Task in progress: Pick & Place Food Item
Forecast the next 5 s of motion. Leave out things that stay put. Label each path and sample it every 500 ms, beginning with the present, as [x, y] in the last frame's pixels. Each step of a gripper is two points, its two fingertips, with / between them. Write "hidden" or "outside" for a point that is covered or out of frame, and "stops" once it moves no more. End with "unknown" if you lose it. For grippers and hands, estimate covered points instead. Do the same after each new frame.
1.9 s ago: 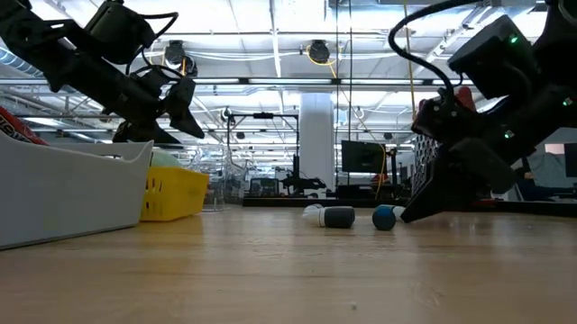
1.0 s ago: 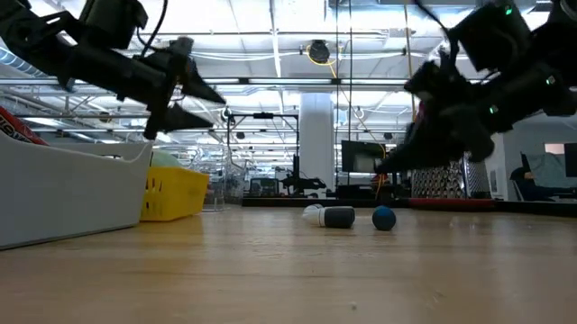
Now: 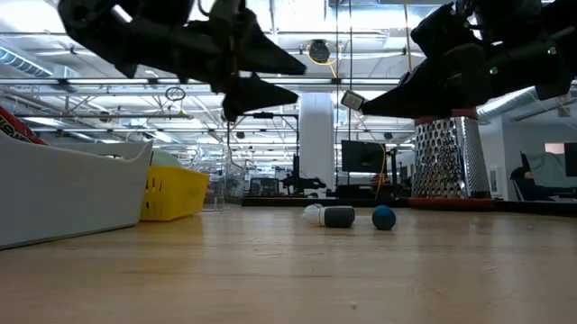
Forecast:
white and grey marker: [357, 103] [357, 103] [357, 103] [356, 102] [345, 87] [301, 69] [247, 91] [214, 127] [208, 169] [203, 203] hidden
robot's left gripper: [298, 97]/[305, 69] [350, 106]/[362, 89] [352, 103]/[362, 92] [355, 100]/[359, 96] [350, 83]/[352, 80] [299, 56]/[300, 54] [238, 93]/[240, 91] [213, 126]/[216, 125] [205, 135]/[210, 133] [195, 142]/[208, 137] [202, 142]/[217, 131]
robot's right gripper: [366, 109]/[365, 110] [366, 109]/[365, 110] [367, 108]/[366, 109] [368, 106]/[366, 107] [368, 103]/[365, 106] [374, 117]/[368, 121] [373, 118]/[368, 122] [372, 120]/[367, 124] [372, 120]/[367, 124] [373, 121]/[368, 125] [400, 179]/[385, 179]

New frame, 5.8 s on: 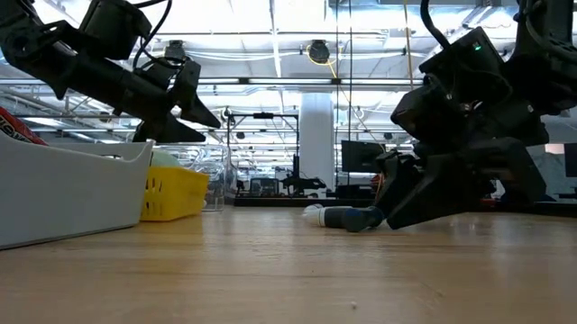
blue marker: [364, 219] [368, 221] [369, 221] [369, 221] [369, 221] [367, 211] [359, 159] [352, 106] [352, 98] [349, 80] [348, 71]
robot's left gripper: [207, 139]/[221, 126] [207, 139]/[221, 126] [207, 139]/[221, 126] [207, 139]/[221, 126] [207, 139]/[221, 126] [207, 140]/[221, 127] [207, 140]/[221, 126] [221, 125]/[230, 110] [254, 54]/[254, 36] [313, 55]/[319, 36] [334, 80]/[345, 66]
robot's right gripper: [391, 219]/[375, 214] [414, 210]/[390, 211] [409, 212]/[387, 211] [401, 203]/[379, 202] [394, 220]/[371, 216] [392, 225]/[381, 223] [387, 164]/[379, 163] [365, 107]/[363, 109] [366, 102]/[364, 105] [365, 85]/[362, 89] [366, 78]/[362, 82]

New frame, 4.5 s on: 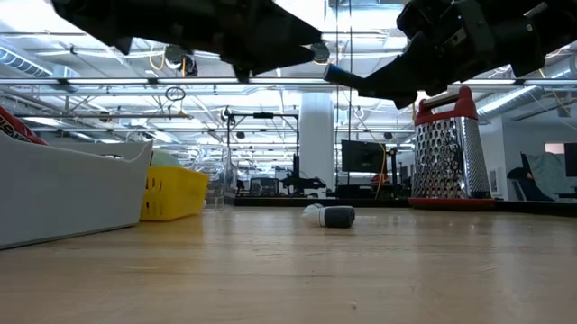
blue marker: [349, 80] [348, 71] [347, 72] [347, 72] [346, 70] [345, 71] [345, 71] [344, 75] [341, 79] [329, 75] [301, 66]
robot's left gripper: [313, 55]/[319, 36] [334, 80]/[345, 66] [334, 78]/[346, 63] [334, 78]/[346, 63] [334, 78]/[346, 63] [334, 78]/[346, 62] [334, 78]/[345, 63] [336, 76]/[344, 64] [337, 74]/[342, 67] [336, 76]/[344, 65] [337, 76]/[340, 73]

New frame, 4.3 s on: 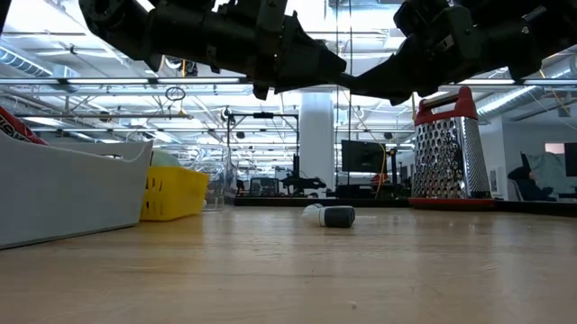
blue marker: [340, 78] [312, 69] [285, 60] [257, 51] [215, 87] [195, 120] hidden hidden hidden hidden hidden
robot's left gripper: [336, 76]/[344, 65] [337, 78]/[341, 72] [327, 55]/[330, 51] [258, 52]/[260, 48] [206, 102]/[209, 100] [193, 125]/[199, 122] [192, 128]/[198, 124] [203, 117]/[216, 105] [230, 79]/[239, 62] [228, 94]/[238, 76] [228, 95]/[238, 77]
robot's right gripper: [356, 85]/[354, 88] [356, 85]/[354, 88] [366, 85]/[360, 91] [394, 63]/[386, 73] [400, 50]/[392, 61] [400, 51]/[392, 62] [400, 51]/[392, 62] [399, 74]/[389, 84] [362, 162]/[353, 165] [347, 212]/[341, 209] [349, 218]/[344, 215]

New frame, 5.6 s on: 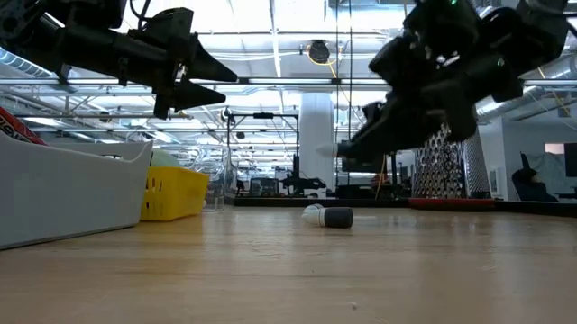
white marker with black cap: [338, 150] [348, 94] [347, 95] [347, 86] stops
robot's left gripper: [227, 98]/[237, 78] [234, 90]/[239, 63] [247, 73]/[247, 52] [318, 87]/[328, 72] [342, 83]/[355, 70] [342, 84]/[355, 71] [346, 80]/[354, 70] stops
robot's right gripper: [350, 156]/[347, 155] [359, 96]/[356, 97] [358, 99]/[355, 100] [359, 90]/[356, 91] [361, 86]/[358, 87] stops

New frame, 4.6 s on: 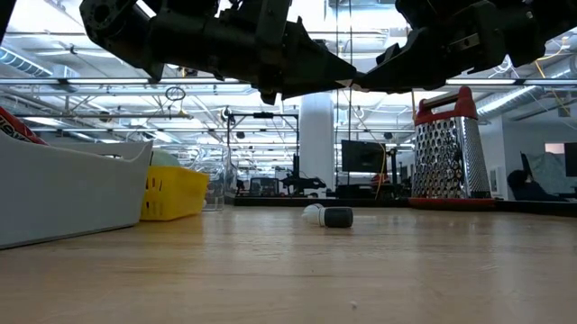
white marker with dark cap: [327, 216] [327, 216] [327, 216] [327, 216] [327, 216] [327, 216] [327, 216] [327, 216] [321, 216] [314, 216] [310, 216]
white marker with black cap: [347, 83] [347, 83] [347, 83] [339, 79] [301, 51] [217, 101] [199, 133] [206, 204] stops
robot's left gripper: [346, 80]/[353, 71] [346, 80]/[352, 72] [347, 81]/[350, 76] [344, 78]/[347, 75] [300, 54]/[302, 51] [215, 106]/[218, 104] [198, 130]/[202, 128] [188, 132]/[201, 127] [206, 107]/[220, 99] [210, 108]/[224, 100] [211, 111]/[224, 102]
robot's right gripper: [363, 84]/[359, 85] [363, 84]/[359, 85] [364, 84]/[360, 86] [364, 85]/[359, 87] [379, 74]/[369, 82] [381, 77]/[373, 84] [379, 77]/[372, 84] [379, 77]/[372, 84] [373, 108]/[365, 116] [363, 190]/[350, 194] [340, 215]/[336, 212]

